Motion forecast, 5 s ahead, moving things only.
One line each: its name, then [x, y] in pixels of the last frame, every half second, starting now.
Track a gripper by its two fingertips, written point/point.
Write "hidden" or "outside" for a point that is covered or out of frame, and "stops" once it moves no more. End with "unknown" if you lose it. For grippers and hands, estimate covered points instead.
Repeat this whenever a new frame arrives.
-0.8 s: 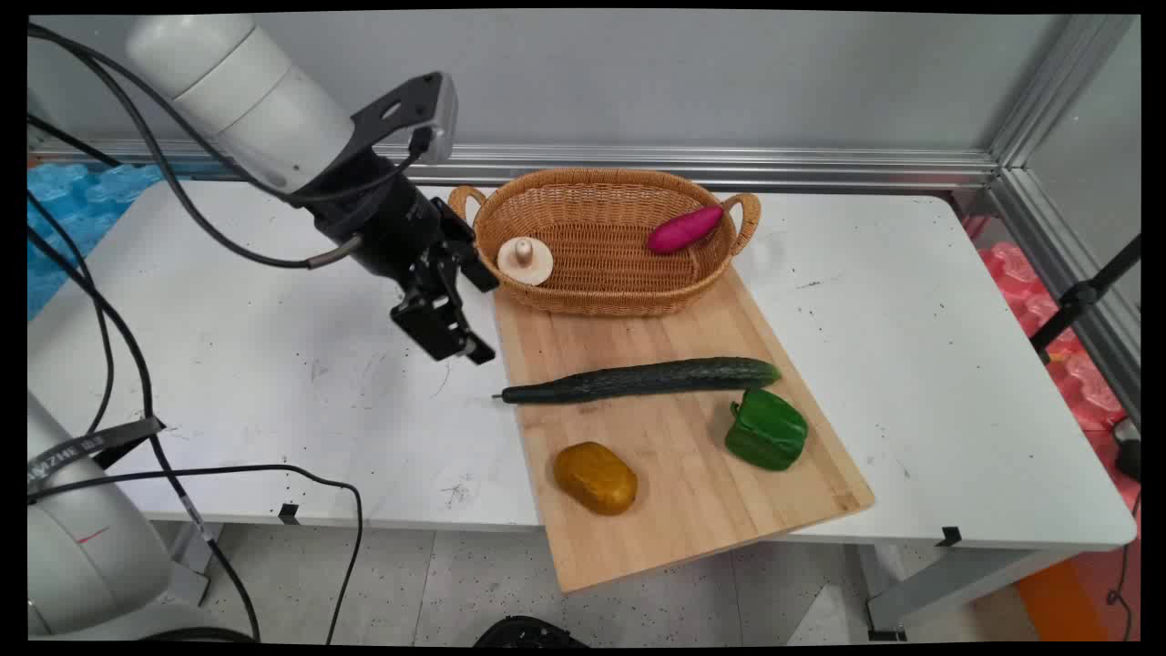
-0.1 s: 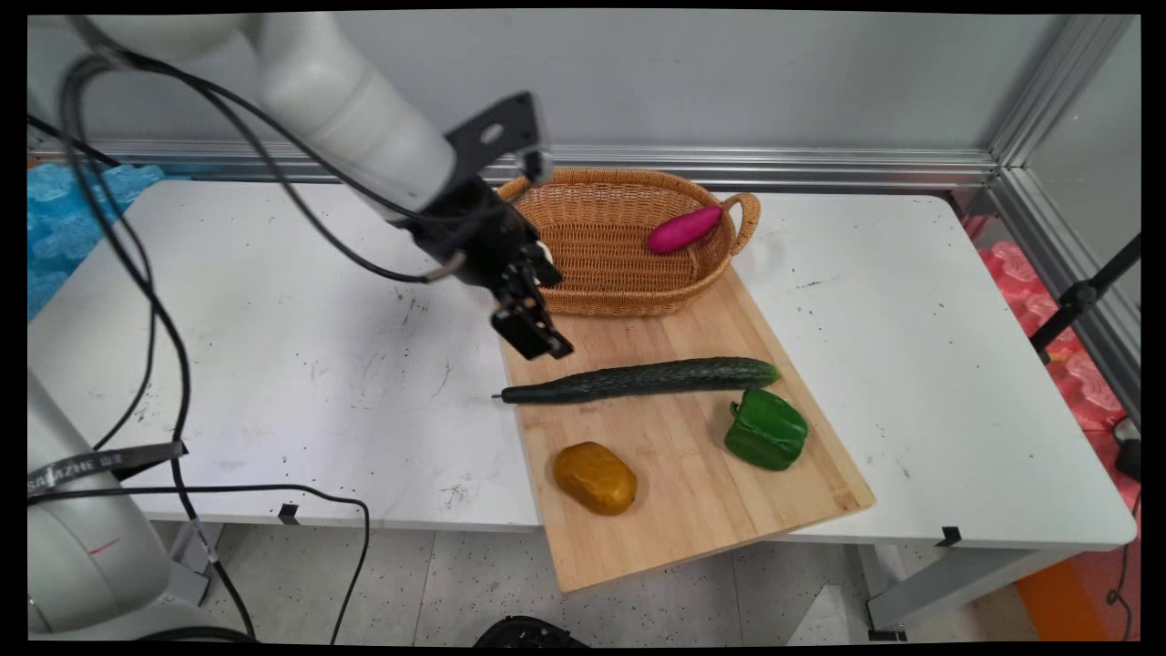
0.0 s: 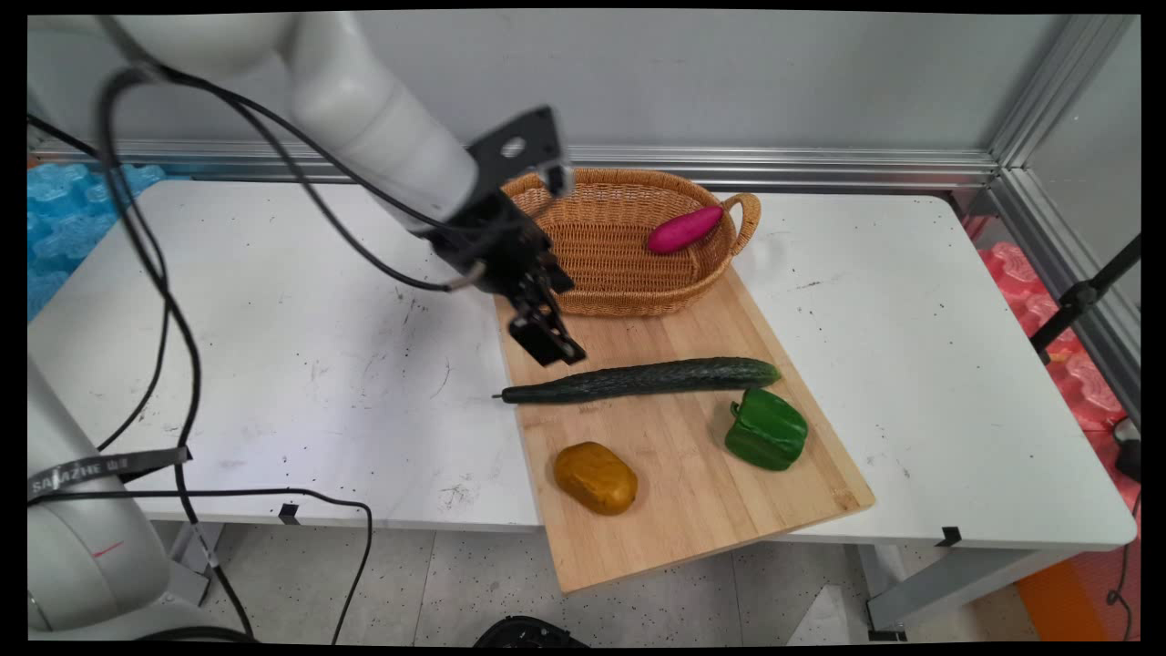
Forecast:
long green cucumber: [643, 379] [643, 379] [643, 379] [643, 381] [645, 378] [654, 343] [638, 275] [595, 202] [557, 155] [546, 150] [547, 164]
black robot gripper: [574, 359]/[565, 288] [607, 386]/[605, 317] [643, 406]/[630, 339] [649, 399]/[642, 358] [654, 391]/[649, 362] [662, 356]/[657, 327] [647, 289]/[643, 260] [601, 215]/[603, 189] [558, 169]/[568, 146] [547, 166]/[560, 144] [548, 180]/[561, 157]

